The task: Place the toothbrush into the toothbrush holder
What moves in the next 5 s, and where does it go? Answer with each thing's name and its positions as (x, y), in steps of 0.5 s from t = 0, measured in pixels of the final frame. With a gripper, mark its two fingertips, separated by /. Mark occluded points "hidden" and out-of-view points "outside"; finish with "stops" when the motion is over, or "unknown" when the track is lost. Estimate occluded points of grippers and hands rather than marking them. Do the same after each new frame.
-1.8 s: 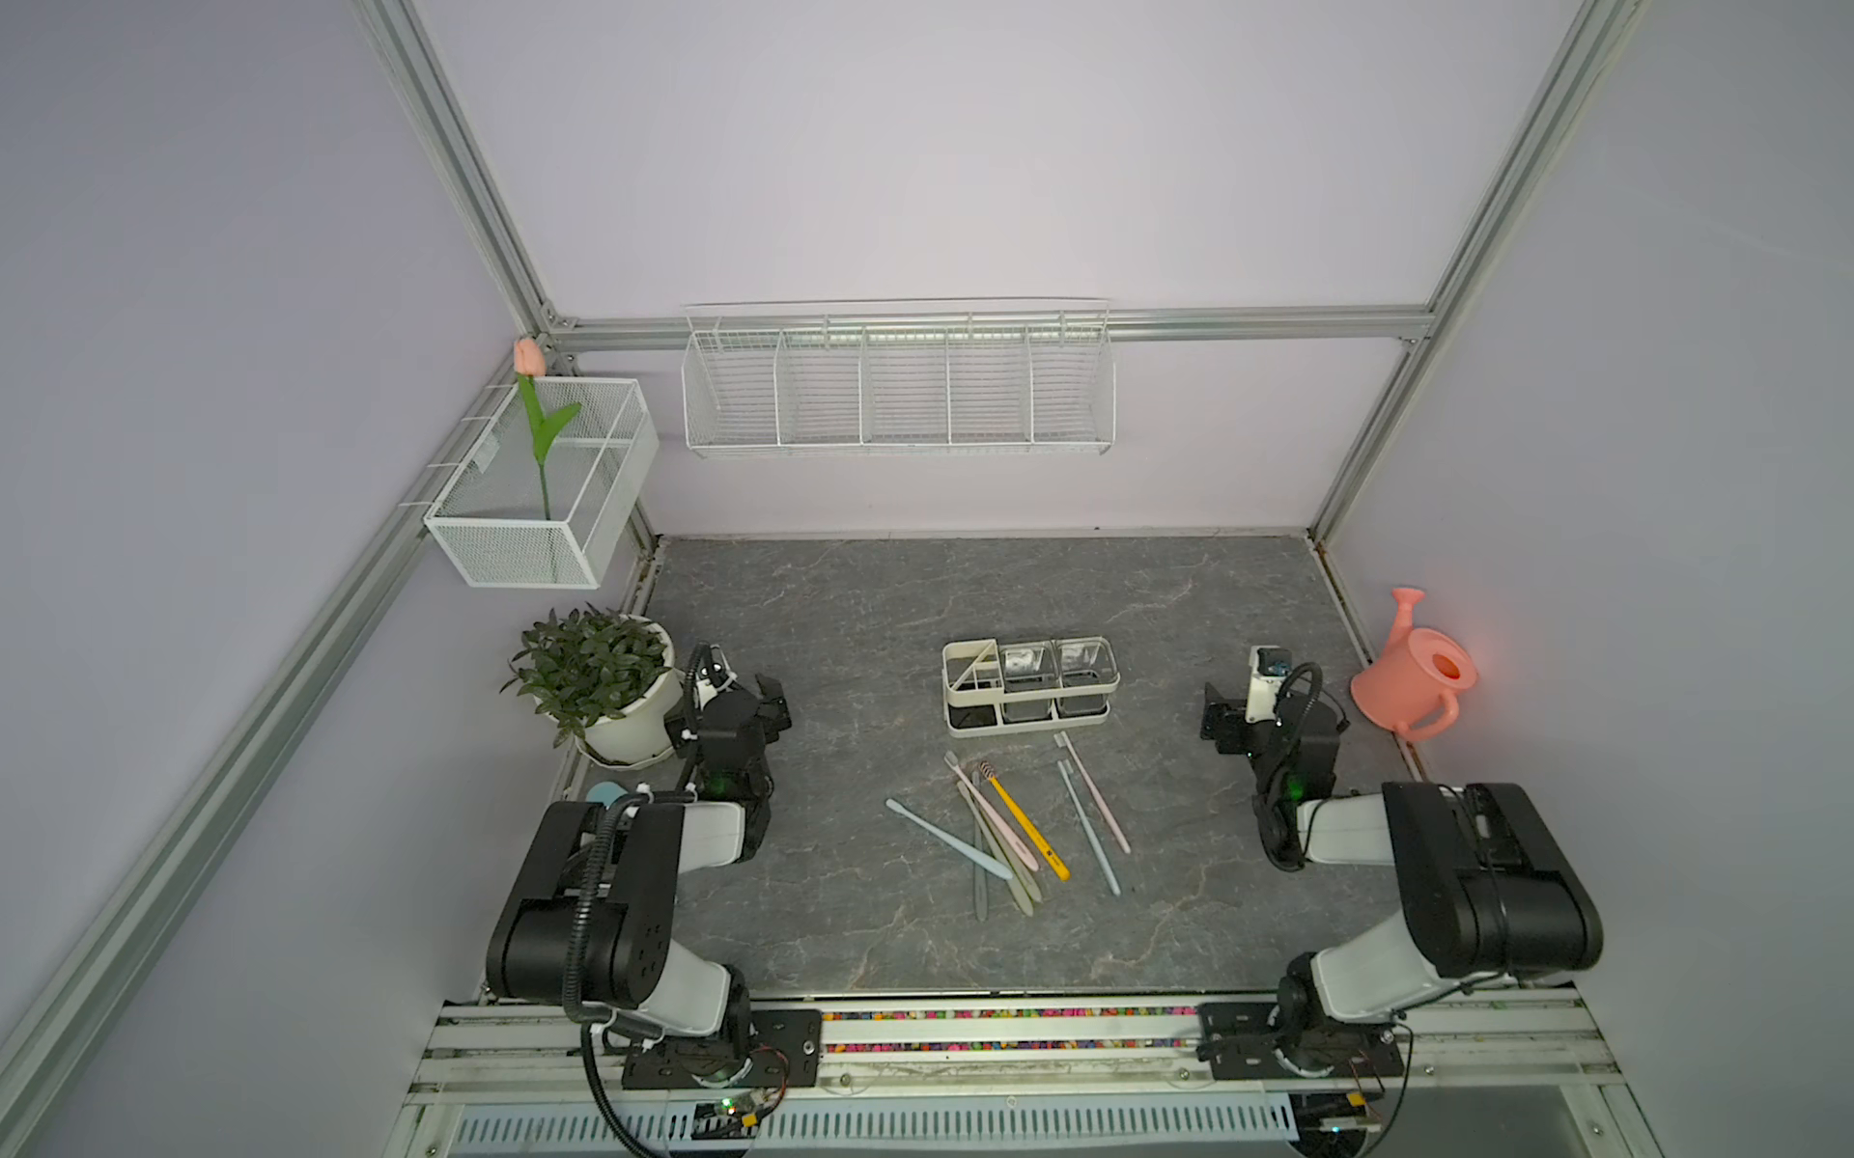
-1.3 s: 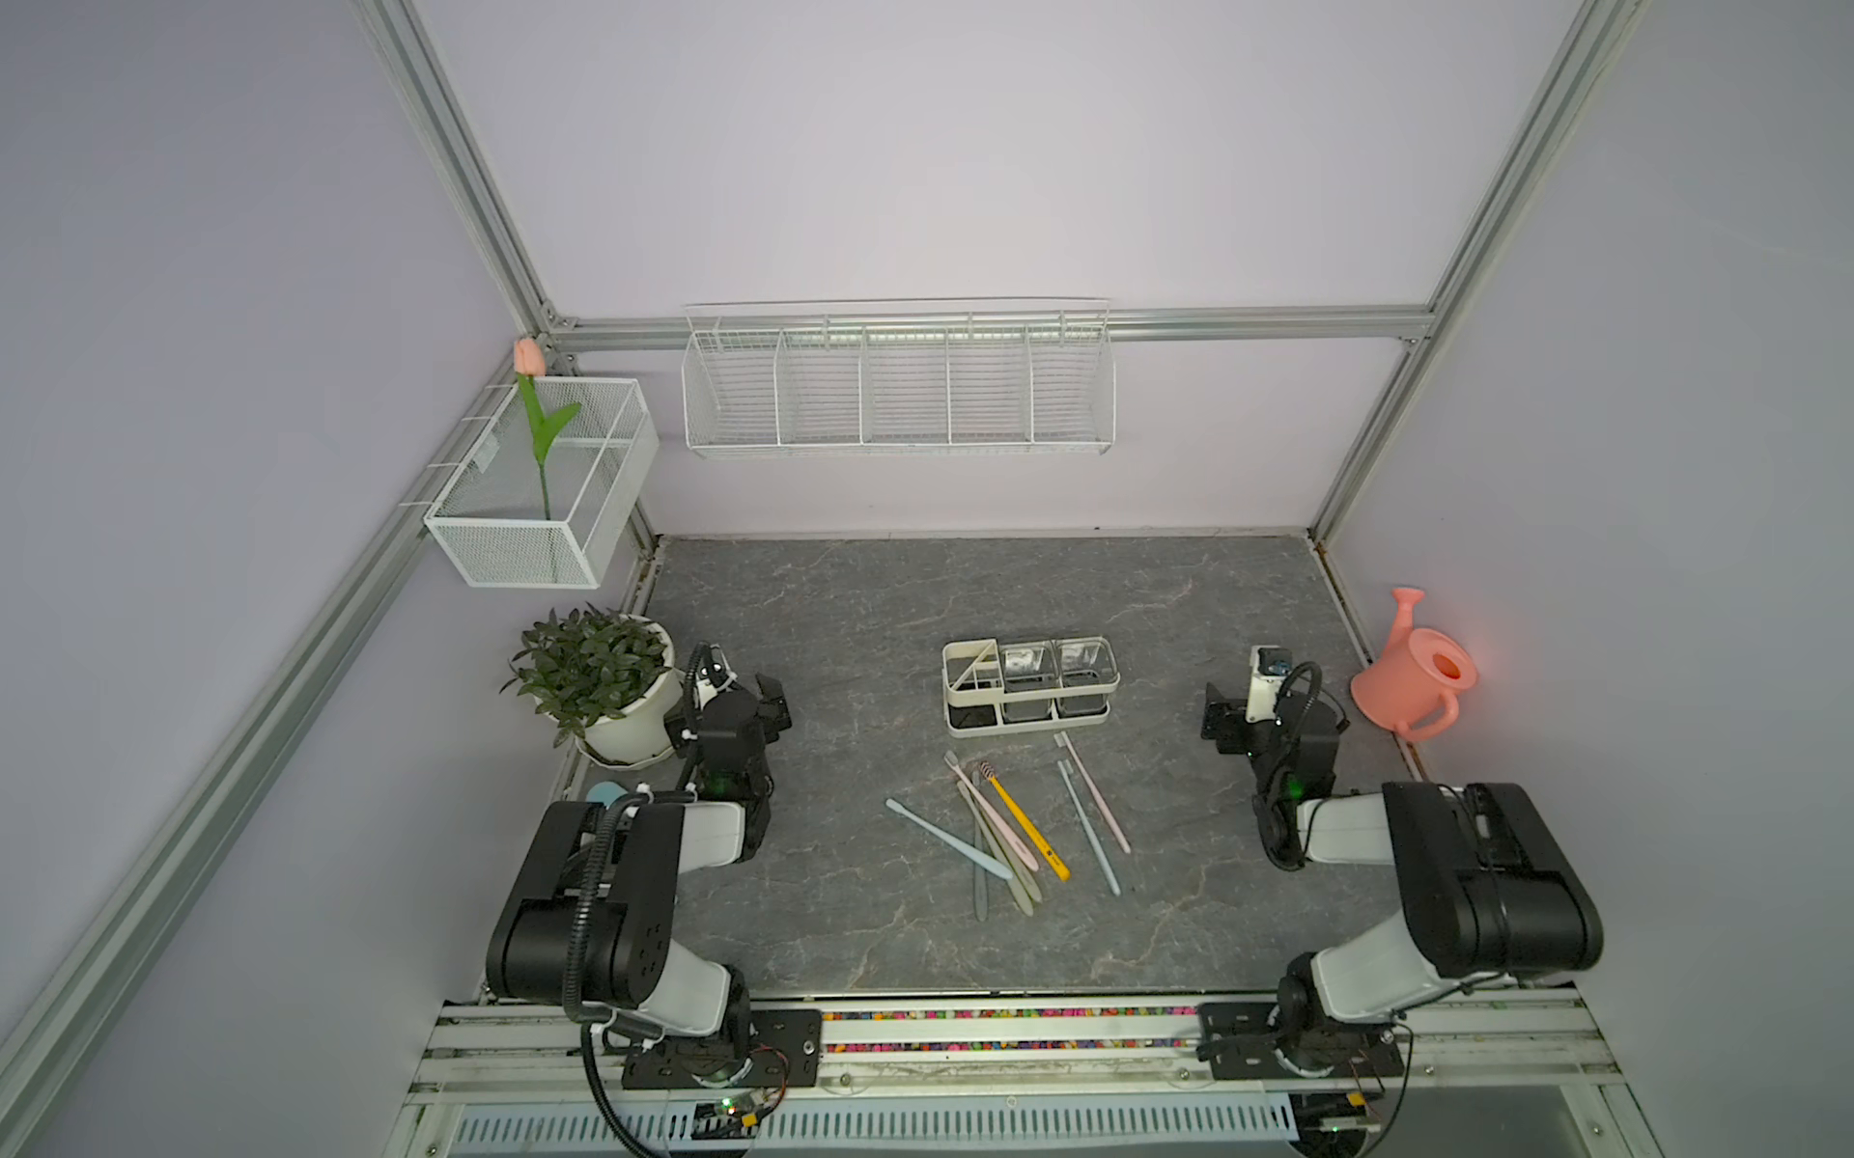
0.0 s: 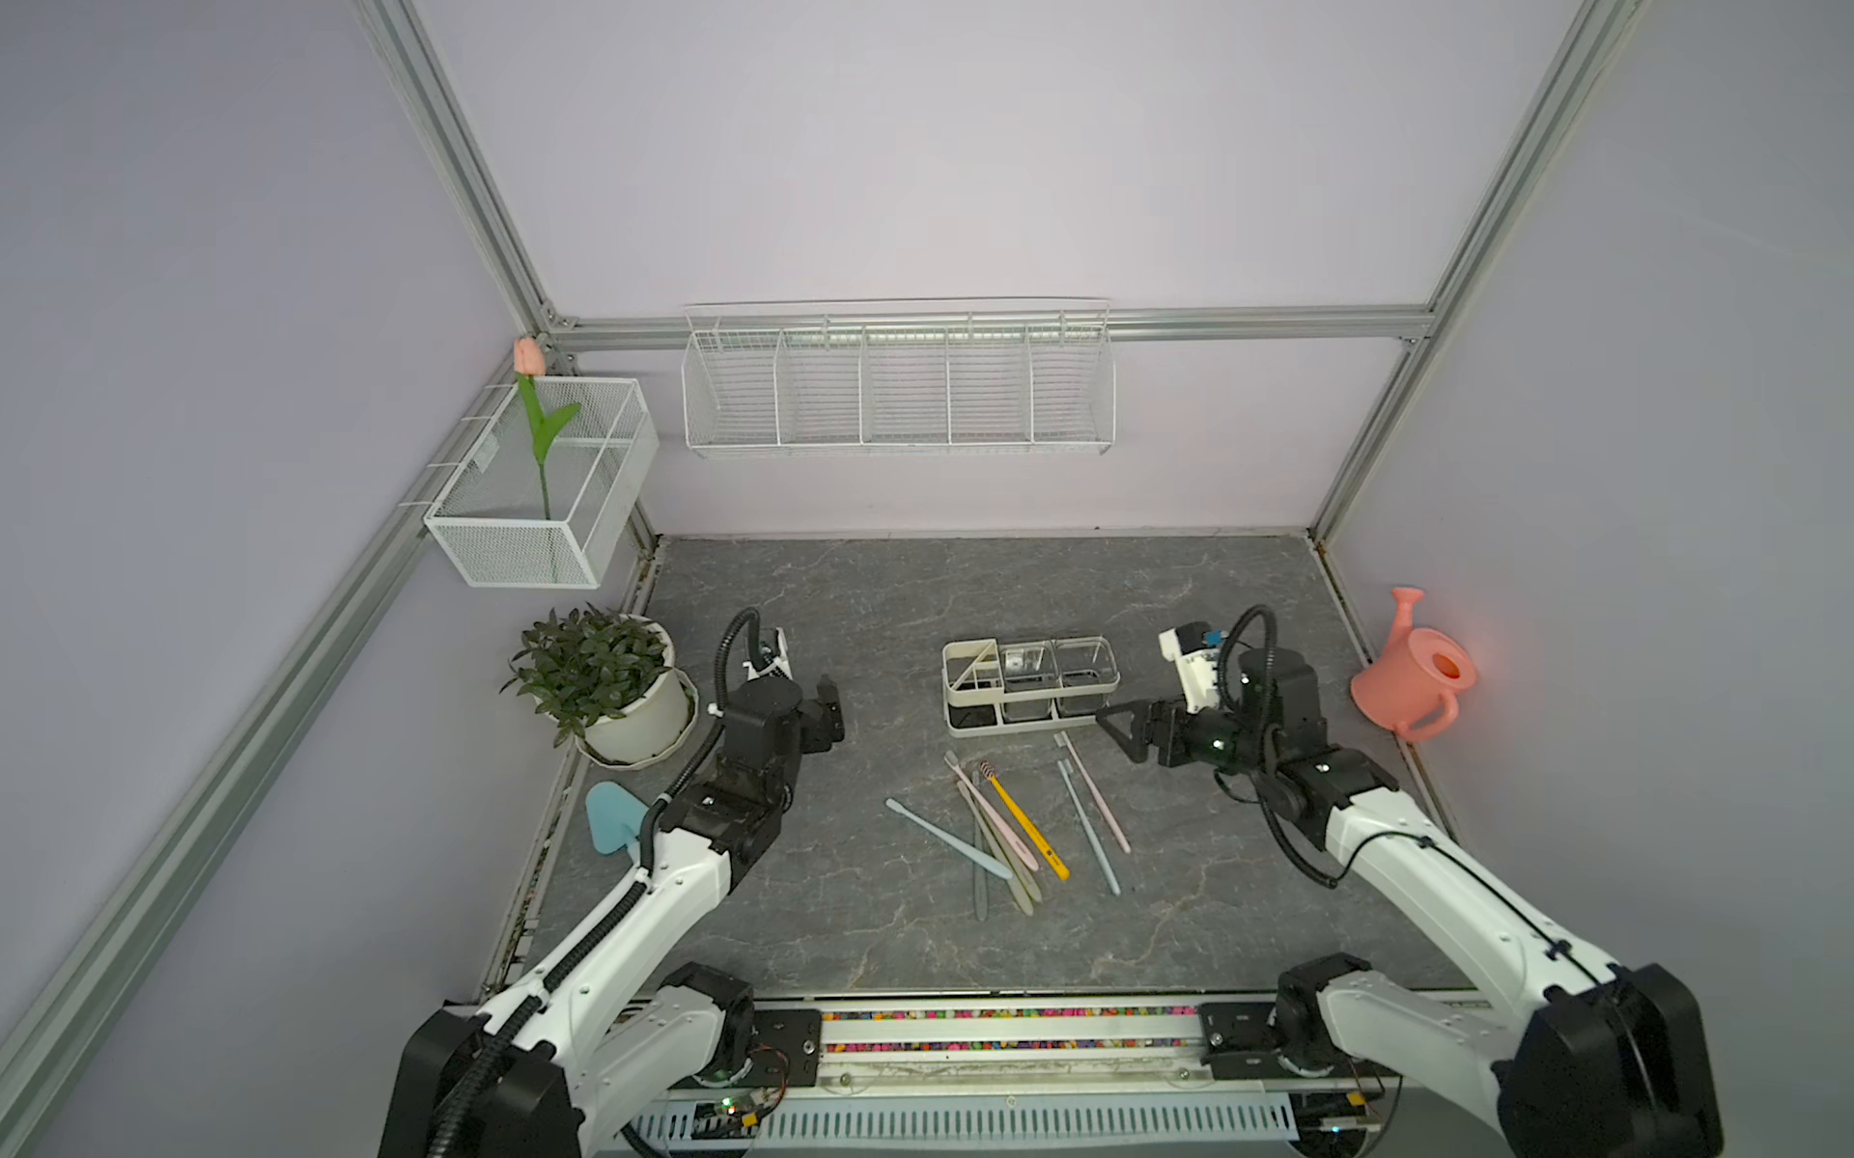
left gripper: (794, 683)/(829, 680) (785, 715)/(823, 715) stops
right gripper: (1098, 718)/(1133, 703) (999, 857)/(1037, 842) (983, 862)/(1015, 846) (969, 866)/(997, 848) (965, 866)/(990, 849) (965, 866)/(987, 851) stops

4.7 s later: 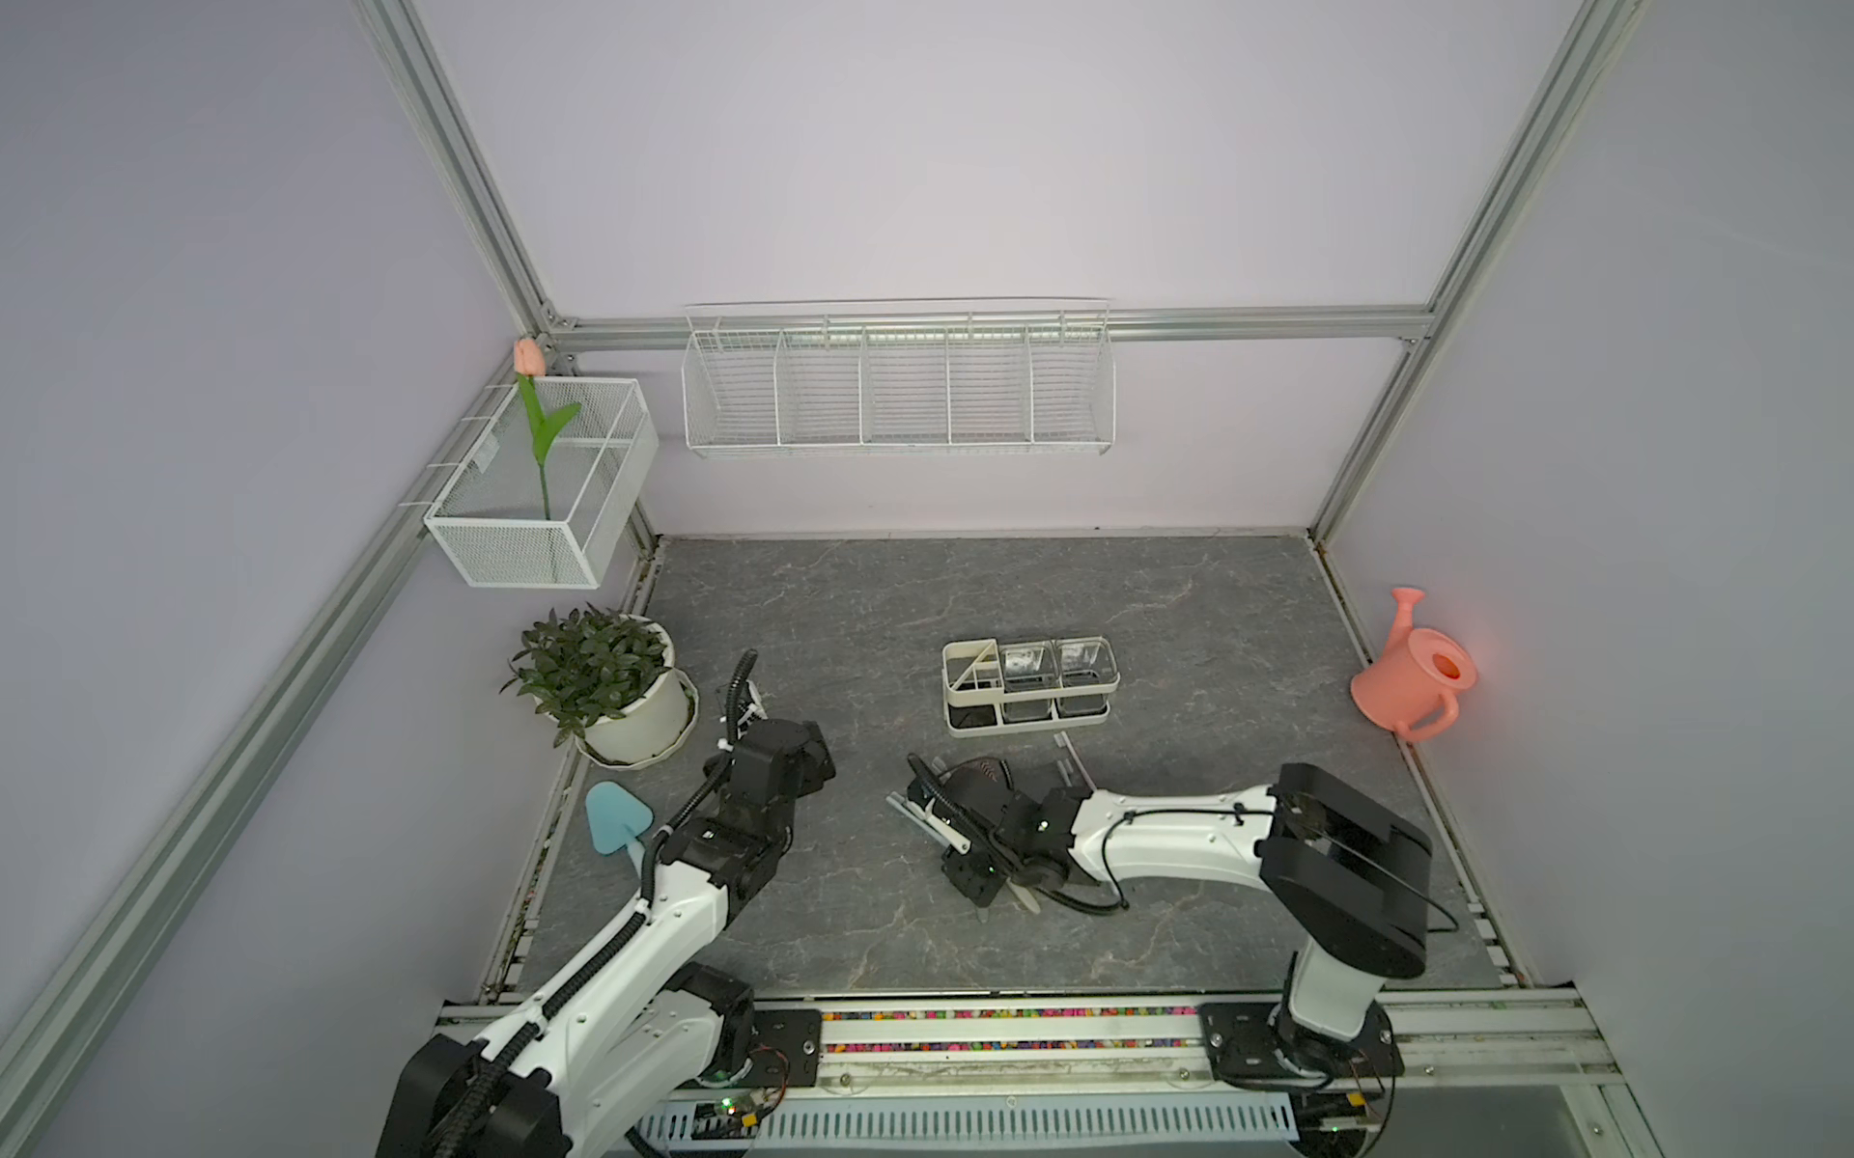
light blue toothbrush: (944, 834) (944, 834) (937, 771) (933, 753) (930, 749) (925, 743) (919, 737) (916, 741) (916, 735) (921, 675) (927, 640)
left gripper: (779, 724)/(814, 724) (779, 724)/(814, 724) (849, 703)/(858, 728) (887, 693)/(895, 720) (895, 693)/(903, 713) (894, 695)/(901, 710) (893, 697)/(899, 707) (892, 698)/(898, 706) (895, 689)/(901, 698) (904, 622)/(910, 631) (921, 593)/(927, 602)
right gripper: (950, 863)/(976, 845) (960, 860)/(974, 850) (957, 807)/(969, 800) (954, 791)/(965, 785) (947, 785)/(959, 778) (940, 779)/(954, 772) (934, 774)/(948, 766) (924, 793)/(965, 773) (994, 776)/(1034, 767) (1083, 779)/(1118, 773) (1107, 779)/(1139, 773)

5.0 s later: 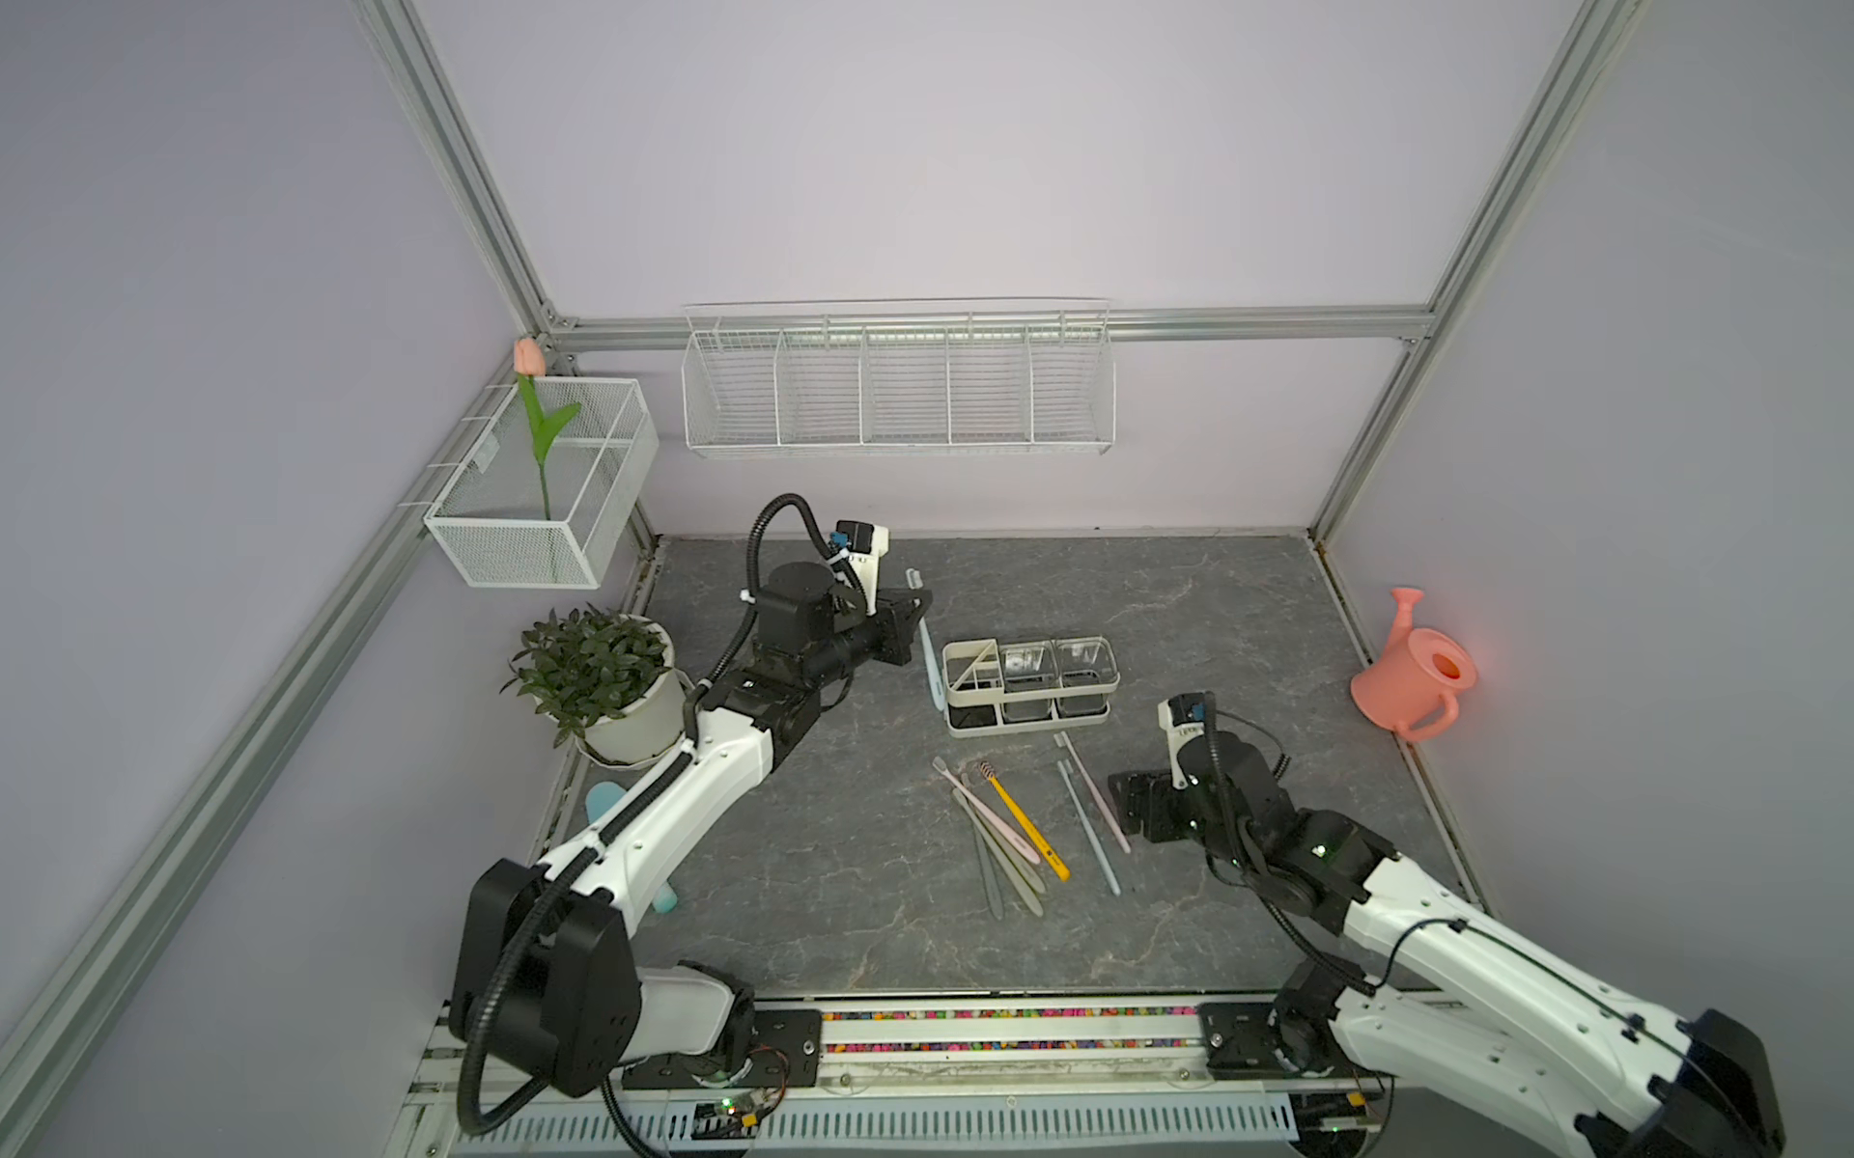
light blue toothbrush: (927, 640) (938, 625) (946, 599) (953, 586) (965, 601) (965, 614) (965, 630) (968, 643) stops
left gripper: (921, 593)/(927, 602) (933, 579)/(938, 588) (947, 555)/(953, 564) (956, 542)/(962, 551) (968, 560)/(975, 567) (968, 574)/(977, 580) (971, 593)/(980, 599) (973, 608)/(982, 614) (976, 612)/(984, 618) (976, 614)/(988, 620) (971, 610)/(997, 625)

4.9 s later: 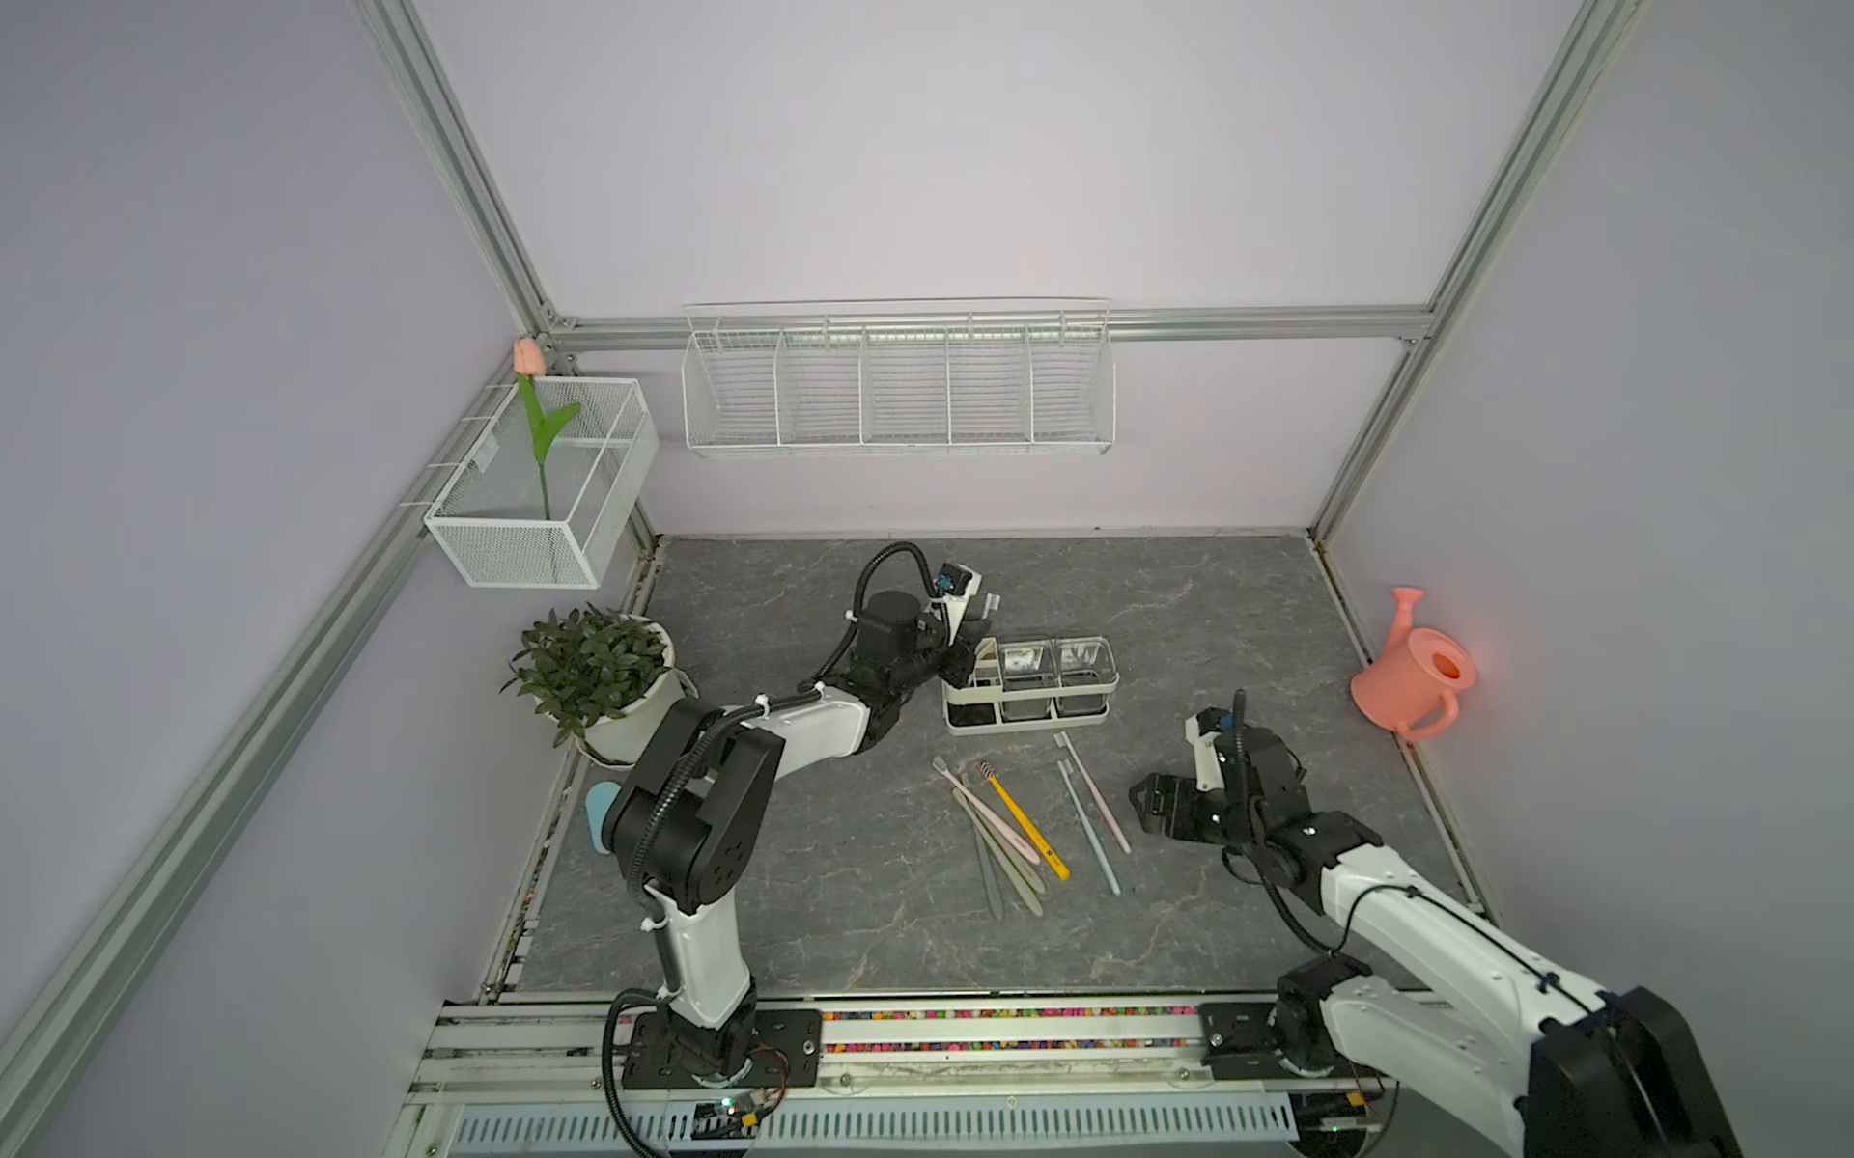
left gripper: (970, 611)/(997, 625) (973, 606)/(1001, 623) (973, 603)/(1005, 618) (904, 662)/(938, 668) (879, 687)/(914, 688) (871, 698)/(906, 698) stops
right gripper: (1130, 785)/(1162, 779) (1130, 785)/(1162, 779) (1127, 782)/(1159, 776) (1094, 802)/(1129, 792) (1060, 819)/(1095, 805) (1027, 832)/(1062, 817) (994, 846)/(1029, 829) (988, 844)/(1021, 828) stops

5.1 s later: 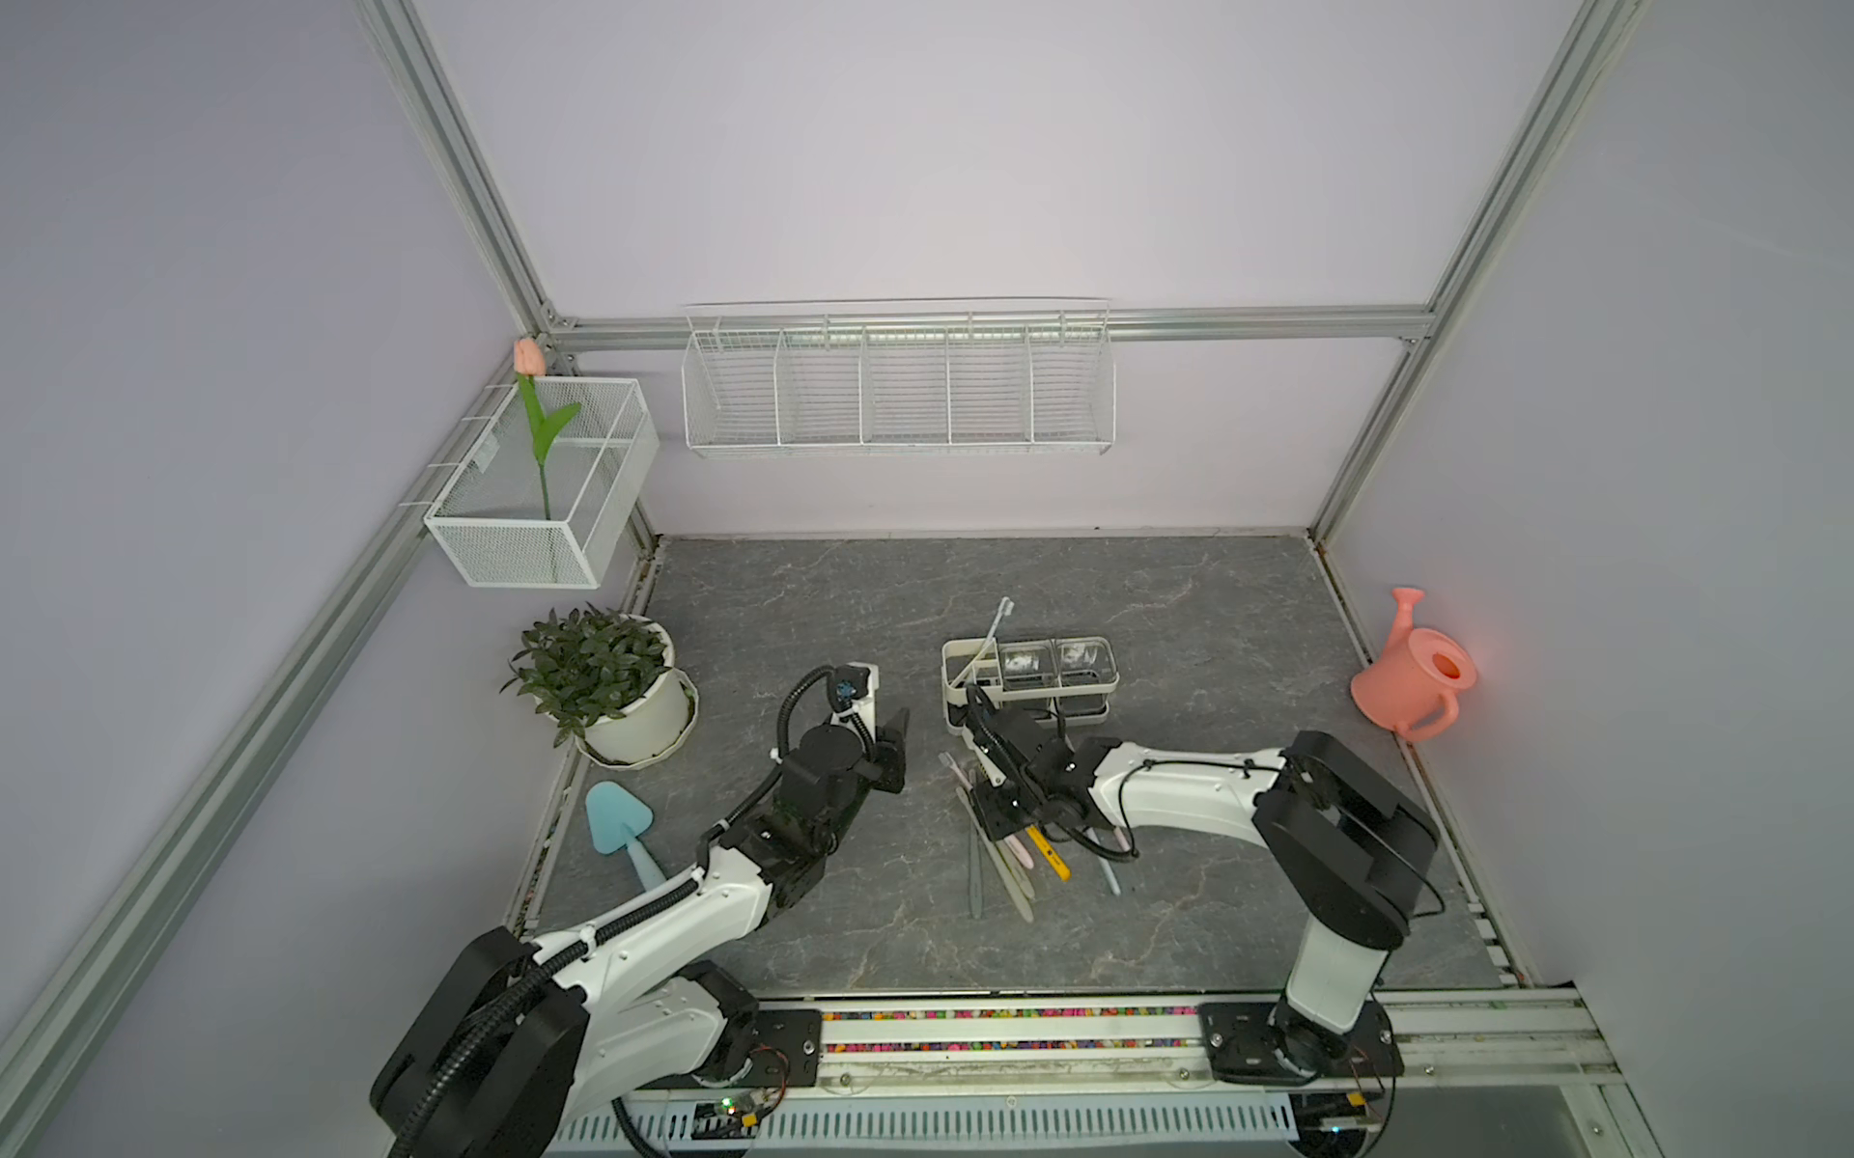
left gripper: (872, 709)/(907, 706) (875, 709)/(909, 706) (880, 709)/(915, 709) (902, 714)/(933, 717) (936, 724)/(965, 730) (952, 727)/(979, 739) (964, 730)/(988, 744) stops
right gripper: (994, 831)/(1011, 819) (996, 831)/(1008, 825) (999, 828)/(1011, 822) (1003, 824)/(1014, 818) (1005, 816)/(1017, 811) (1003, 815)/(1015, 809) (1000, 811)/(1012, 805) (994, 804)/(1008, 798) (989, 797)/(1003, 792) (980, 789)/(1010, 780) (988, 787)/(1020, 779)

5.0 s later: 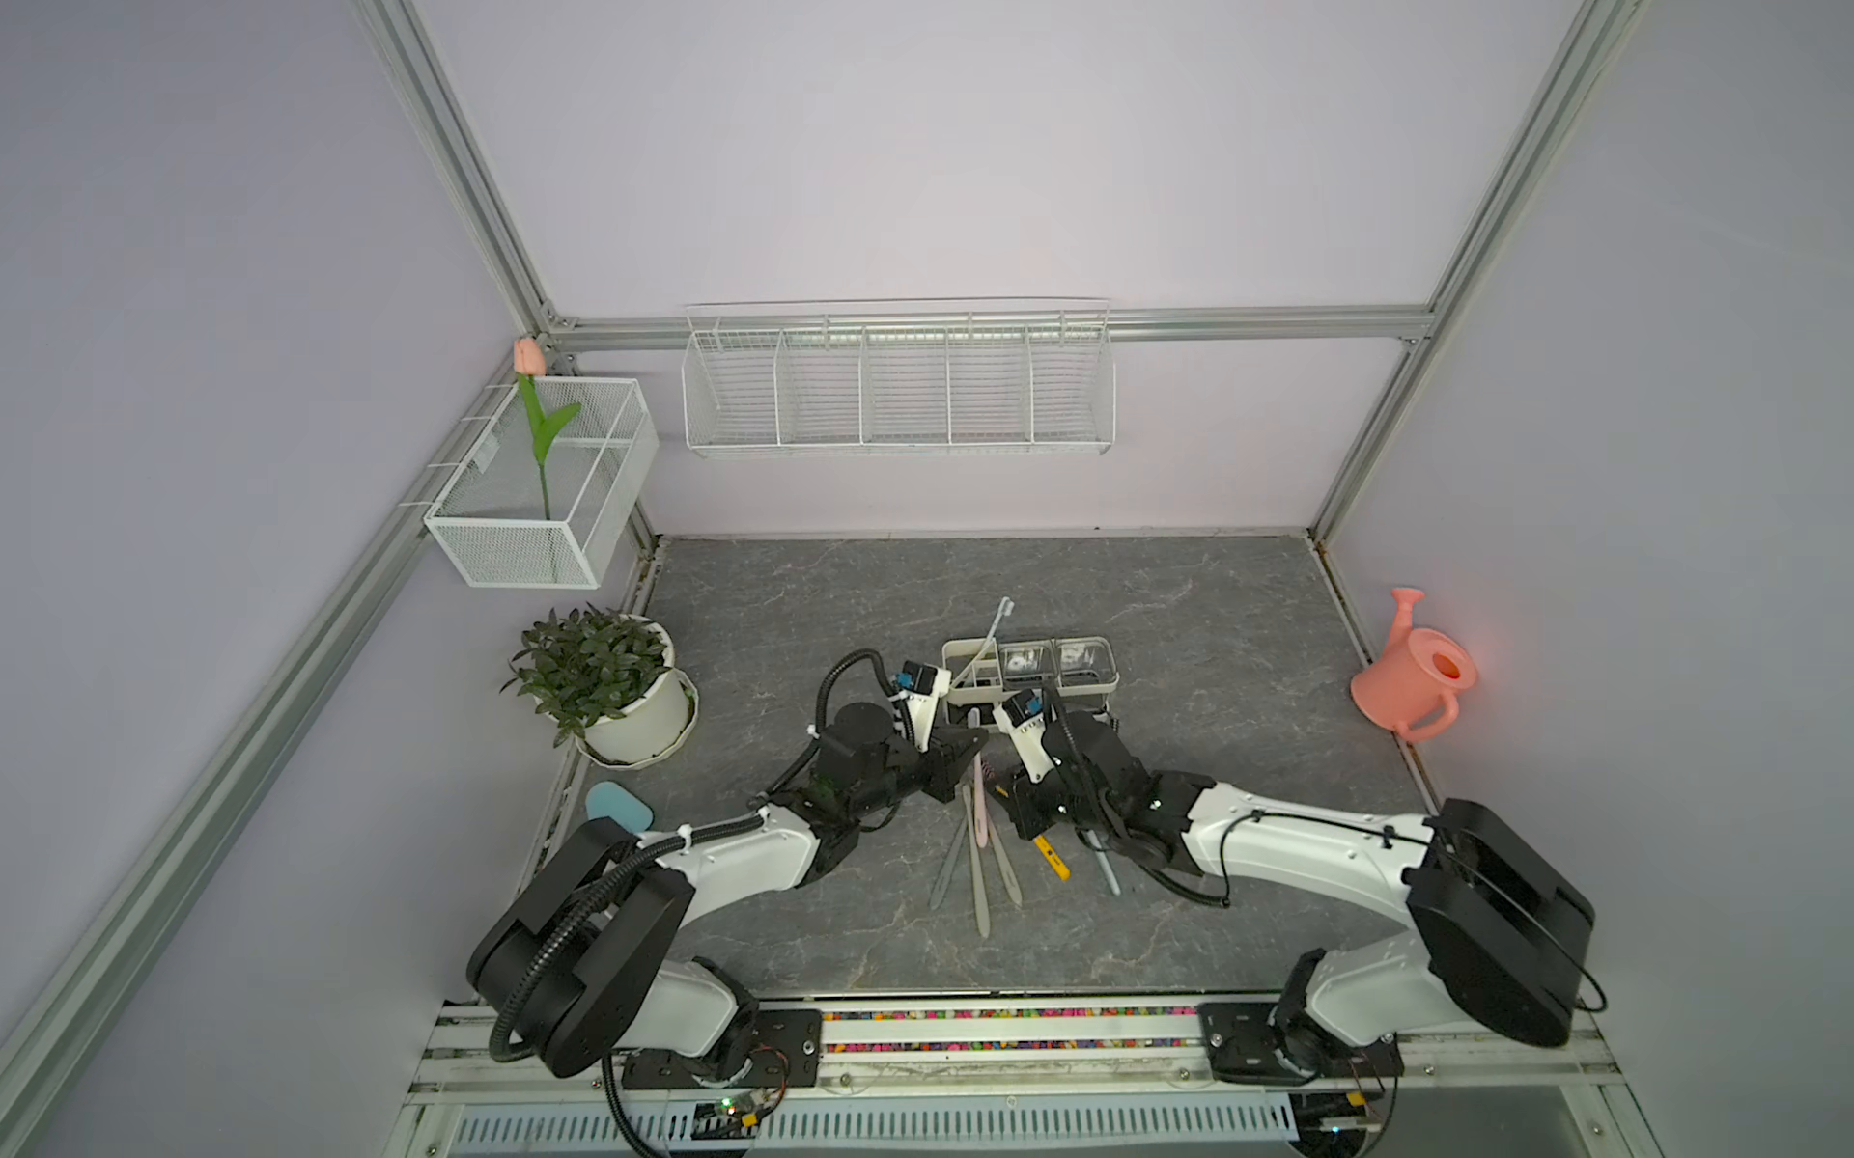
pink toothbrush: (979, 779) (976, 776) (976, 772) (971, 737) (962, 646) (954, 615) (955, 597) (965, 592) (975, 614) (976, 626) (976, 634)
left gripper: (970, 735)/(982, 741) (970, 735)/(982, 741) (970, 728)/(981, 734) (965, 694)/(977, 700) (953, 602)/(965, 608) (947, 577)/(958, 581) (949, 563)/(961, 566) (962, 559)/(974, 562) (974, 584)/(986, 587) (979, 598)/(990, 600) (979, 605)/(991, 608)
right gripper: (988, 787)/(1020, 779) (1010, 795)/(1045, 784) (1058, 774)/(1093, 767) (1123, 753)/(1158, 753) (1150, 753)/(1182, 753) (1164, 730)/(1196, 734) (1164, 732)/(1196, 738) (1150, 740)/(1182, 743) stops

